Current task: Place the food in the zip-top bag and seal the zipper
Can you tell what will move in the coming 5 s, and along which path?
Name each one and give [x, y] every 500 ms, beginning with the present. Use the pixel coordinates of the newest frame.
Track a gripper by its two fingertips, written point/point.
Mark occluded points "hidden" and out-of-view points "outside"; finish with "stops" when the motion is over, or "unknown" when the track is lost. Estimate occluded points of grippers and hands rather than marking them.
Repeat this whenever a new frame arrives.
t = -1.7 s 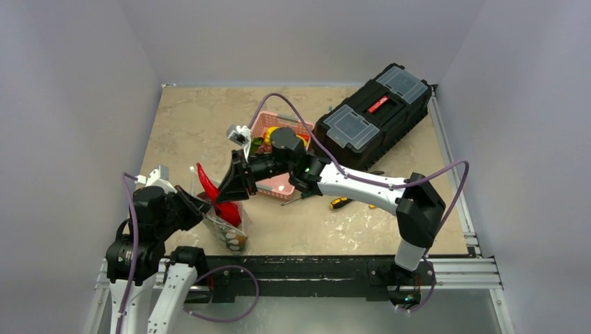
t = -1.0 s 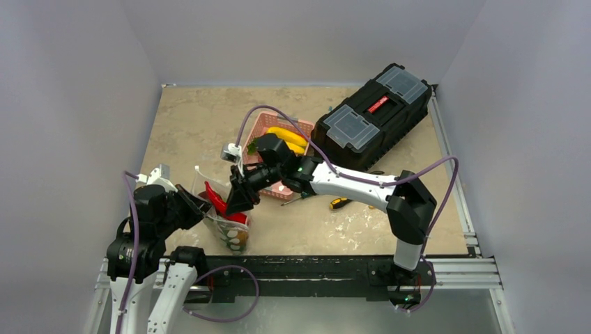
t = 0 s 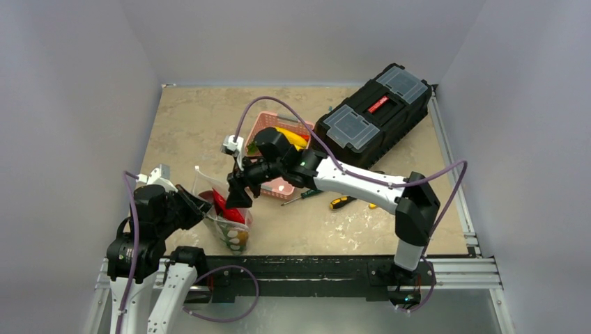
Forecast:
yellow banana bunch: [286, 140] hidden [280, 142] [280, 142] hidden [271, 129] [268, 150] [261, 162] stops
orange carrot with green top: [273, 148] [273, 148] [272, 148] [272, 148] [274, 139] [274, 136] stops
robot's right gripper: [225, 206]/[228, 193] [222, 161]/[240, 139] [260, 130]/[285, 124] [252, 132]/[275, 133] [266, 131]/[266, 131] [262, 129]/[263, 129] [260, 159]/[262, 158] [269, 172]/[285, 166] [254, 162]/[272, 155] [259, 167]/[270, 164] [255, 172]/[270, 167]

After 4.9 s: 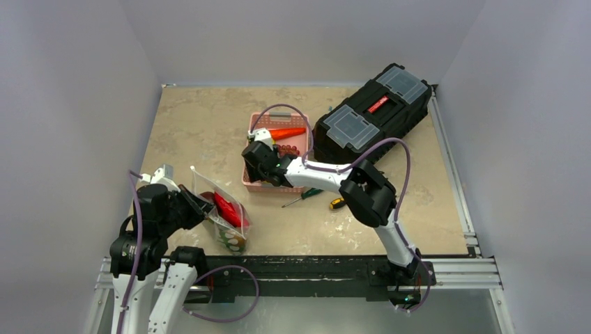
yellow banana bunch: [265, 165] [270, 160] [265, 163] [264, 156] [262, 163] [264, 167] [265, 171] [265, 172] [264, 167] [263, 163] [243, 165]
robot's right gripper: [254, 172]/[269, 168] [268, 168]/[274, 165] [260, 164]/[266, 162] [257, 160]/[261, 160] [252, 171]/[262, 166] [257, 172]/[271, 163] [256, 177]/[272, 159] [260, 179]/[272, 163] [259, 174]/[269, 163] [248, 152]/[258, 144] [216, 160]/[215, 156]

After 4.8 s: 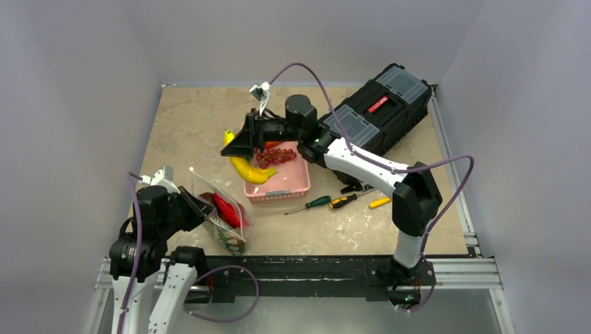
yellow banana bunch: [247, 161] [235, 174] [222, 186] [221, 194] [224, 201] [227, 206] [228, 205] [226, 204] [224, 203] [220, 197] [217, 195]
robot's right gripper: [222, 152]/[226, 147] [212, 176]/[203, 176] [216, 163]/[208, 169] [211, 175]/[207, 177] [207, 193]/[206, 189] [199, 201]/[205, 195] [206, 203]/[218, 184] [210, 214]/[222, 196] [214, 212]/[222, 203] [214, 212]/[220, 205] [211, 190]/[214, 187]

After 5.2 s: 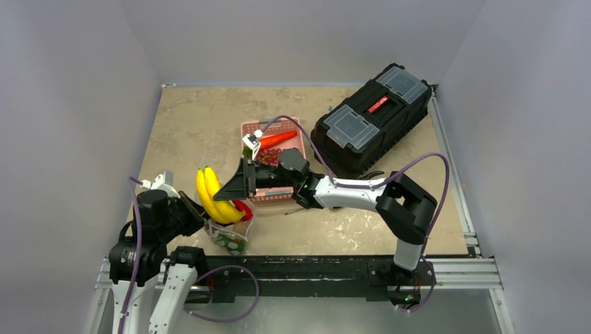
yellow banana bunch: [217, 197] [227, 208] [229, 209] [230, 208] [231, 207] [230, 205] [230, 206] [233, 207] [235, 208] [238, 210] [240, 208]
robot's right gripper: [214, 199]/[215, 199] [225, 210]/[226, 211] [221, 204]/[224, 203] [221, 205]/[225, 203] [228, 212]/[230, 208] [226, 205]/[230, 201] [226, 210]/[230, 206] [221, 208]/[225, 207] [229, 201]/[232, 206] [228, 200]/[237, 204] [223, 214]/[238, 202]

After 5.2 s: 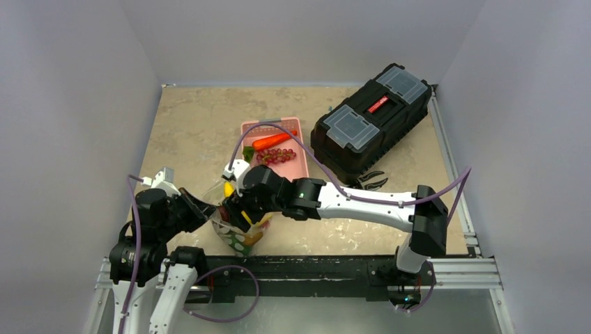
yellow banana bunch: [241, 208] [240, 207] [238, 207] [237, 207] [236, 209] [235, 211] [235, 212] [235, 213] [234, 214] [231, 216] [231, 207]
robot's right gripper: [231, 221]/[243, 206] [235, 225]/[245, 207] [238, 227]/[245, 212] [237, 222]/[241, 215] [227, 204]/[231, 203] [228, 204]/[233, 207] [230, 199]/[236, 206] [218, 206]/[235, 201] [220, 220]/[233, 204] [231, 215]/[234, 212] [232, 203]/[237, 201]

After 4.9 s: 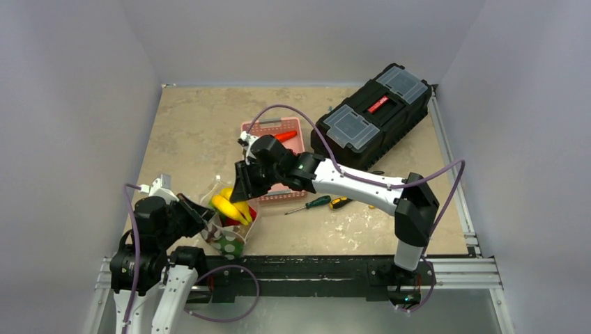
red chili pepper: [241, 211] [240, 212] hidden hidden hidden hidden hidden hidden [222, 210] [224, 210] [227, 210]
yellow banana bunch: [232, 207] [226, 210] [228, 209] [227, 209] [225, 209] [224, 209] [223, 214] [223, 222] [223, 229] [224, 227] [226, 225]
robot's left gripper: [216, 211]/[216, 211] [216, 211]/[216, 211] [215, 211]/[215, 211] [214, 210]/[214, 210] [213, 210]/[213, 210] [212, 210]/[212, 210] [209, 212]/[209, 212] [177, 225]/[194, 216] [169, 230]/[189, 219] [192, 213]/[196, 210] [188, 207]/[188, 207]
robot's right gripper: [232, 200]/[237, 198] [232, 205]/[236, 205] [232, 206]/[236, 205] [224, 205]/[239, 198] [244, 239]/[257, 217] [237, 239]/[245, 229] [240, 219]/[240, 219] [233, 217]/[233, 217] [238, 219]/[238, 219] [245, 222]/[245, 222] [263, 217]/[263, 217]

